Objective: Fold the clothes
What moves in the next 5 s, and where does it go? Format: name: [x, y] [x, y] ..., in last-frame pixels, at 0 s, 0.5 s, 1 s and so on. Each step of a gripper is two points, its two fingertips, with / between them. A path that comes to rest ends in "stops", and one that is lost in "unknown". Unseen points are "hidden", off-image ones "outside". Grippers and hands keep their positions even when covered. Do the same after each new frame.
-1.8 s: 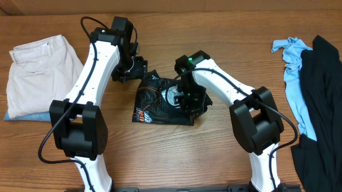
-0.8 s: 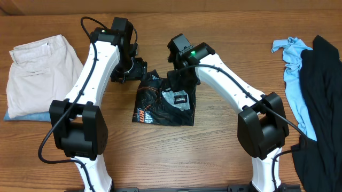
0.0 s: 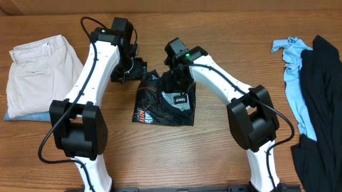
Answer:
black printed jersey: [165, 101] [165, 101] [173, 101] [174, 101] [176, 101] [182, 100] [189, 99] stops
robot's left gripper: [126, 81]/[145, 80] [126, 81]/[145, 80] [126, 82]/[144, 81] [126, 81]/[145, 80] [126, 81]/[145, 80] [126, 80]/[145, 79] [136, 59]/[157, 59] [148, 56]/[167, 60] [148, 73]/[165, 80] [127, 100]/[145, 108] [138, 77]/[160, 85]
robot's right gripper: [166, 92]/[173, 91] [179, 94]/[179, 94] [197, 87]/[203, 87] [188, 96]/[196, 95] [193, 96]/[193, 96] [206, 90]/[209, 89] [214, 79]/[216, 79] [215, 86]/[222, 86] [208, 109]/[215, 108] [209, 84]/[217, 82] [210, 86]/[221, 84]

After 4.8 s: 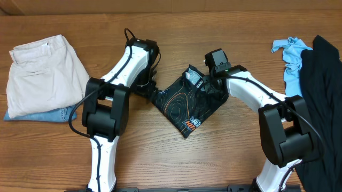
black printed jersey: [189, 100] [189, 100] [189, 100] [187, 99] [148, 60] [80, 62] [53, 65] [46, 66] [41, 66] [38, 67] [37, 67]
robot's left gripper: [129, 96]/[147, 103] [161, 63]/[179, 72] [180, 76]/[194, 83] [189, 84]/[190, 84] [150, 47]/[151, 47] [61, 39]/[62, 39] [34, 47]/[35, 47] [25, 49]/[25, 48] [26, 59]/[29, 58] [0, 71]/[24, 57] [11, 88]/[36, 68]
robot's right gripper: [210, 85]/[220, 83] [212, 87]/[225, 84] [216, 82]/[229, 79] [218, 84]/[230, 81] [227, 81]/[240, 79] [228, 84]/[241, 82] [228, 84]/[241, 82] [229, 85]/[242, 83] stops

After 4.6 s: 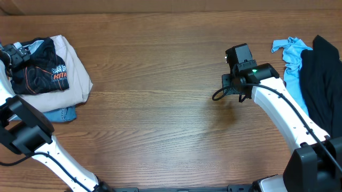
black printed jersey: [37, 67] [37, 67] [37, 67] [37, 67] [37, 67] [37, 67] [38, 69] [40, 76] [40, 81] stops
robot's left gripper: [1, 70]/[25, 55] [15, 95]/[38, 75] [9, 110]/[25, 87] [23, 96]/[36, 76] [27, 96]/[38, 76] [18, 98]/[31, 77] [26, 93]/[33, 85] [32, 97]/[35, 93] [17, 102]/[31, 80] [25, 88]/[27, 86] [14, 81]/[23, 71]

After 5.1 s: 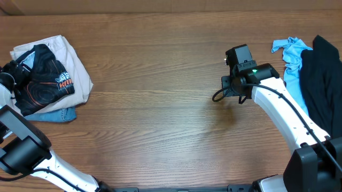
robot's left gripper: [9, 83]/[23, 69] [13, 97]/[32, 79] [7, 61]/[35, 46] [81, 73]/[110, 72] [79, 91]/[111, 92] [77, 109]/[110, 109] [80, 120]/[112, 121] [81, 121]/[113, 121] [81, 121]/[113, 121] [81, 121]/[113, 121] [80, 125]/[113, 126]
robot's right gripper: [228, 88]/[241, 87] [218, 86]/[244, 83] [210, 80]/[235, 78] [213, 72]/[239, 72] [234, 97]/[262, 99] [238, 105]/[265, 108] [238, 106]/[266, 109] [250, 108]/[276, 111] [242, 108]/[269, 107] stops

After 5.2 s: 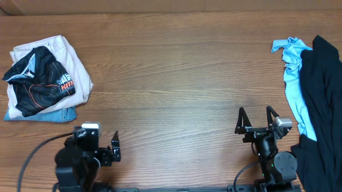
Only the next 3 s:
robot's left gripper: [86, 132]/[116, 132] [89, 108]/[120, 111] [93, 111]/[122, 114] stops

